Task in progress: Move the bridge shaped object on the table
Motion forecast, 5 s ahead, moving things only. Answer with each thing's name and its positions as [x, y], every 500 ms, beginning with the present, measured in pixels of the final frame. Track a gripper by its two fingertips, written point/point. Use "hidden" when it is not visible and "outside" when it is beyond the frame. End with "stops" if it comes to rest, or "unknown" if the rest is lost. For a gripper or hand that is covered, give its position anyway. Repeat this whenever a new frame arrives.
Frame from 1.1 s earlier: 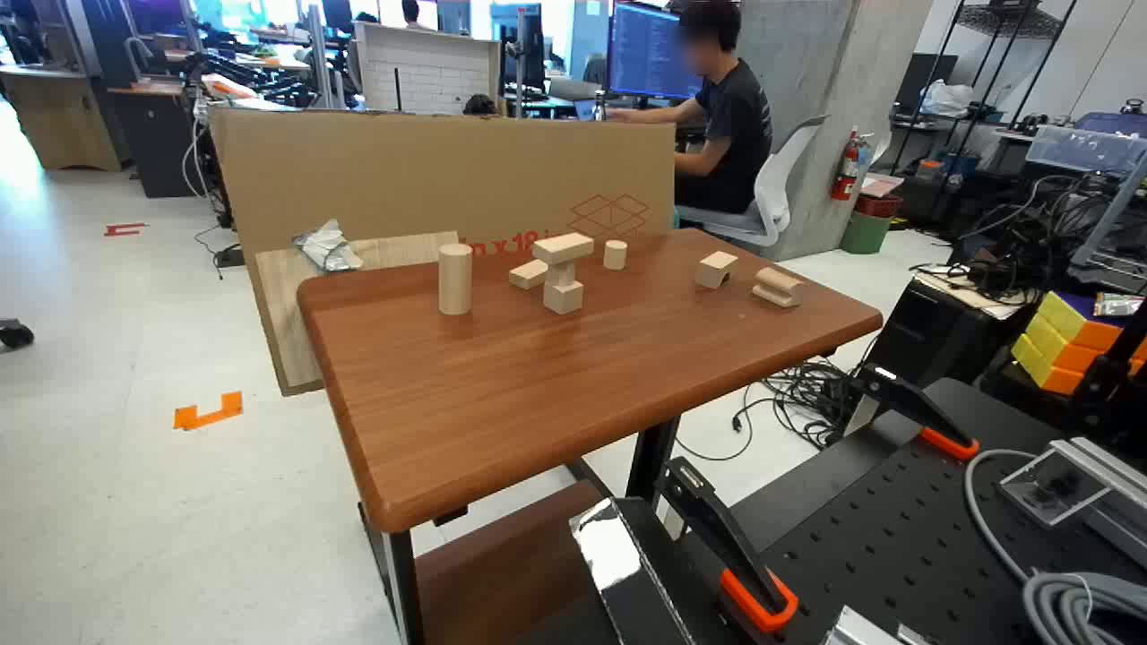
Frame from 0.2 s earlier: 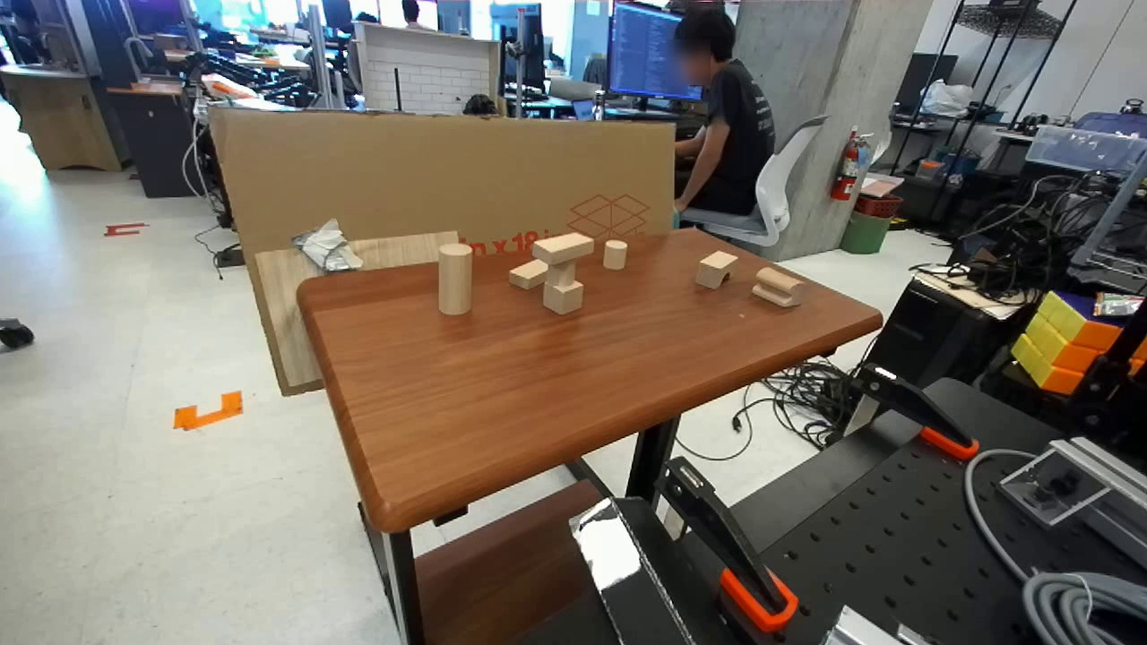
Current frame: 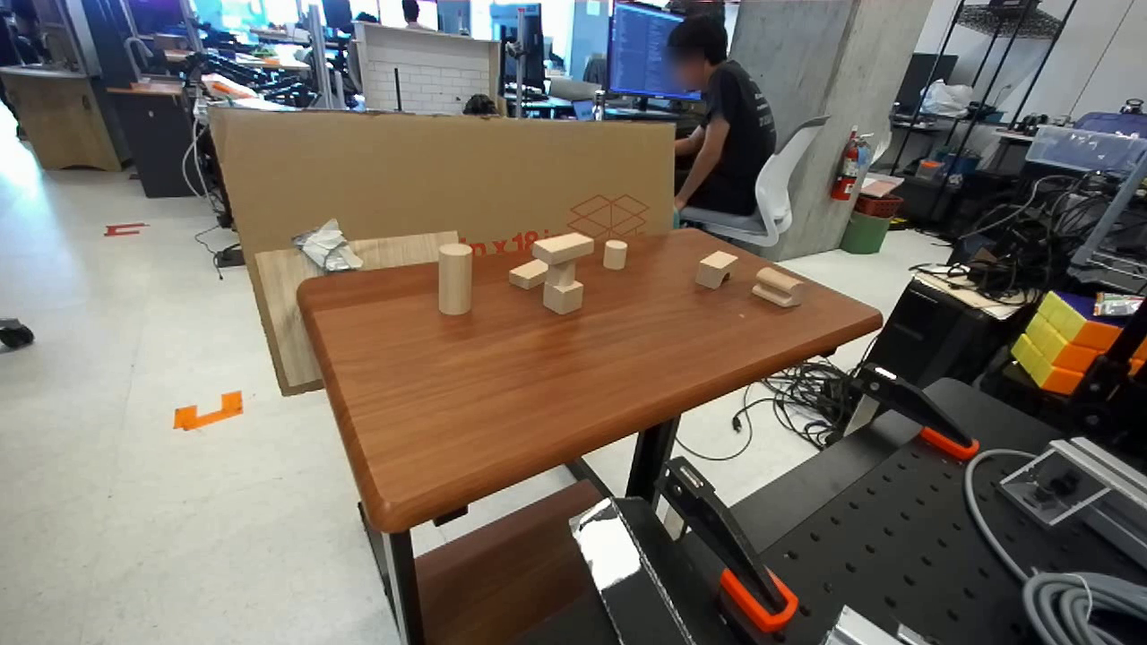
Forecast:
gripper: outside outside [811, 12]/[778, 16] [770, 125]/[741, 138] [738, 177]/[714, 193] [728, 218]/[707, 234] [739, 247]/[720, 263] [743, 267]/[727, 283] [737, 269]/[725, 282] [735, 262]/[725, 276] [736, 282]/[725, 296]

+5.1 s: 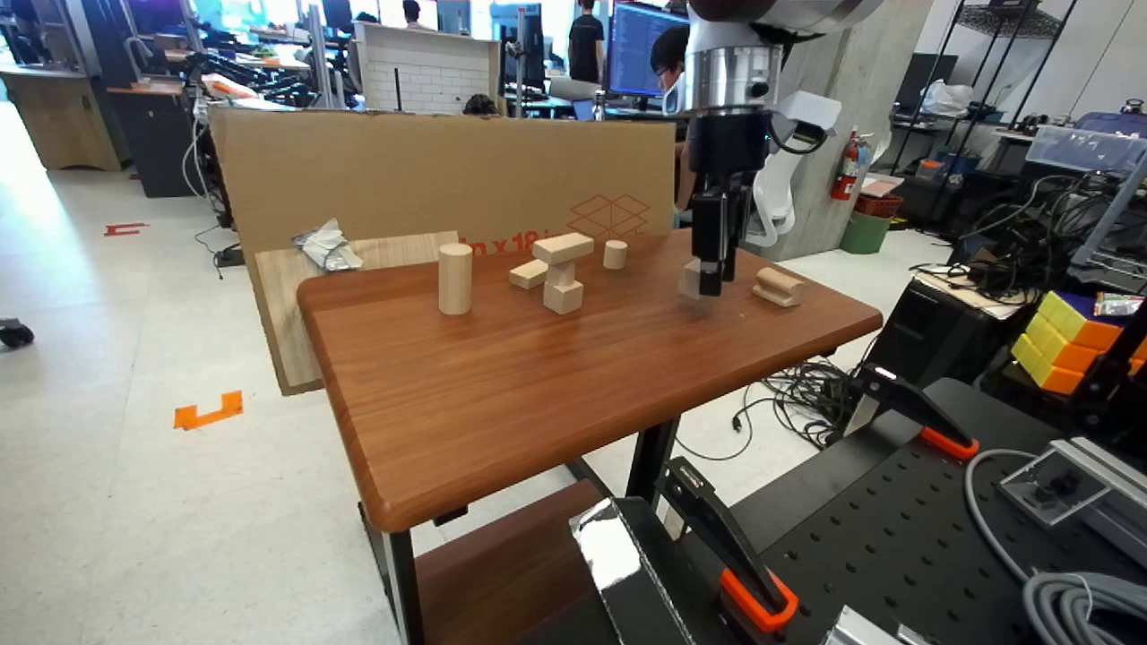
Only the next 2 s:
wooden arch block: [701, 278] [670, 290] [671, 307] stops
gripper: [725, 284]/[713, 297] [699, 298]/[675, 309] [704, 318]/[669, 330] [719, 301]/[667, 316] [750, 216]/[696, 221]

